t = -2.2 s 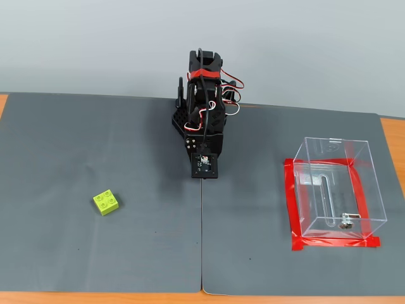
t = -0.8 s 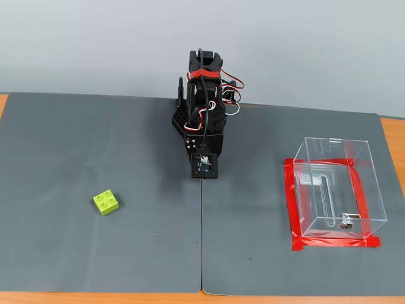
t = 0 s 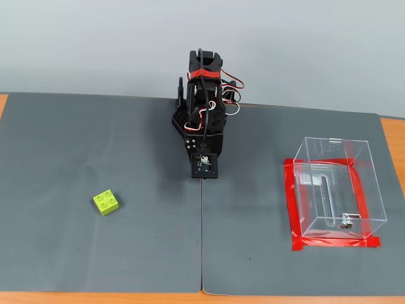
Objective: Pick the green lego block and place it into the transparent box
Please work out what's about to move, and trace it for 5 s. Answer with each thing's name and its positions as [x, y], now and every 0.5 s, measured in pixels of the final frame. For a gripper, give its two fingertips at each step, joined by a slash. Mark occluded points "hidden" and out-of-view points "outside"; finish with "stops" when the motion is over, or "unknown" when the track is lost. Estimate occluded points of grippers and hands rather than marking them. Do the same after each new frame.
gripper: [201, 179]/[201, 179] [201, 179]/[201, 179] [201, 178]/[201, 178] [204, 169]/[204, 169] [200, 172]/[200, 172] [147, 170]/[147, 170] [113, 176]/[113, 176] [101, 188]/[100, 188] [111, 200]/[94, 186] [110, 211]/[92, 197] [115, 213]/[98, 200]

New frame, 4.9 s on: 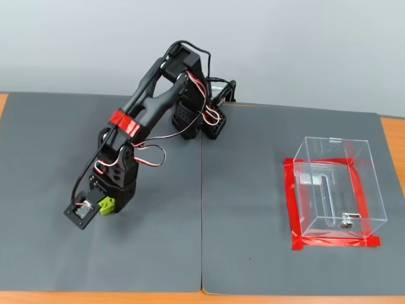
green lego block: [105, 202] [102, 199] [99, 197] [96, 194] [164, 195] [232, 196] [318, 172] [348, 153] [341, 167] [334, 182] [330, 191]
gripper: [114, 213]/[97, 200] [116, 214]/[102, 203] [113, 213]/[104, 207] [102, 205]/[92, 198] [147, 198]/[133, 193] [238, 205]/[224, 206] [323, 176]/[314, 182] [351, 152]/[346, 160] [349, 157]/[346, 165] [349, 157]/[344, 170] [349, 158]/[348, 159]

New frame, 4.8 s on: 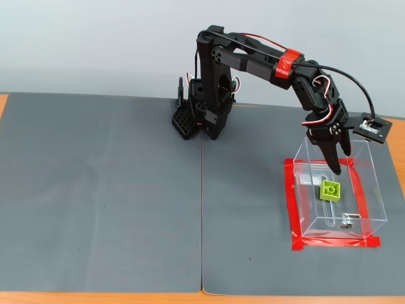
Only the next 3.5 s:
gripper: [349, 157]/[344, 170] [342, 168]/[342, 169] [301, 179]/[301, 179] [226, 166]/[226, 166] [212, 157]/[212, 157] [205, 179]/[205, 179] [213, 192]/[212, 192] [209, 180]/[209, 180]

